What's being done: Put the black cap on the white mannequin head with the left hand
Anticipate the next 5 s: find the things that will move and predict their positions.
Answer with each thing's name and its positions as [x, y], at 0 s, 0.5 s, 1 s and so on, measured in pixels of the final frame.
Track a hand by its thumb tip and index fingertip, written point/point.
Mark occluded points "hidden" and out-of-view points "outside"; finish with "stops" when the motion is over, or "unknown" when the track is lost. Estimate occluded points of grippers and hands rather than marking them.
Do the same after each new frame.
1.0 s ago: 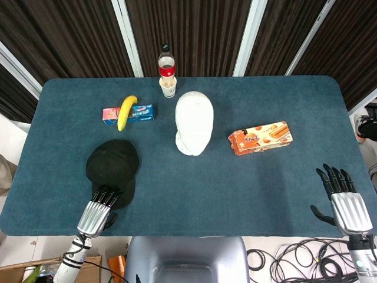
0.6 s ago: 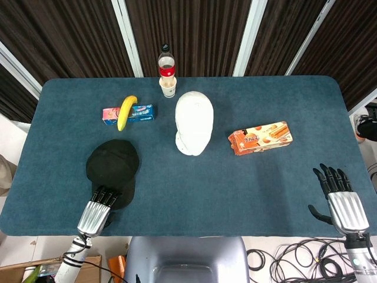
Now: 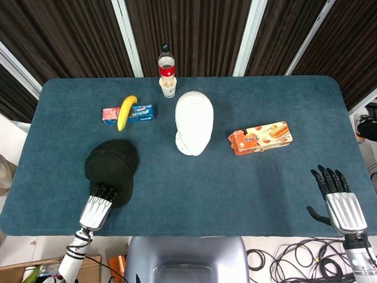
black cap: [111, 172] [111, 166] [107, 154] [94, 119] [117, 89] [159, 81] [190, 93] [192, 107] [194, 121] [192, 127] [192, 127]
left robot hand: [111, 201]/[117, 192] [110, 193]/[116, 187] [96, 181]/[102, 176] [84, 158]/[90, 153] [106, 128]/[112, 124] [150, 117]/[156, 112] [180, 126]/[187, 121] [184, 138]/[190, 134] [186, 150]/[193, 146] [178, 159]/[192, 146] [160, 166]/[170, 153]

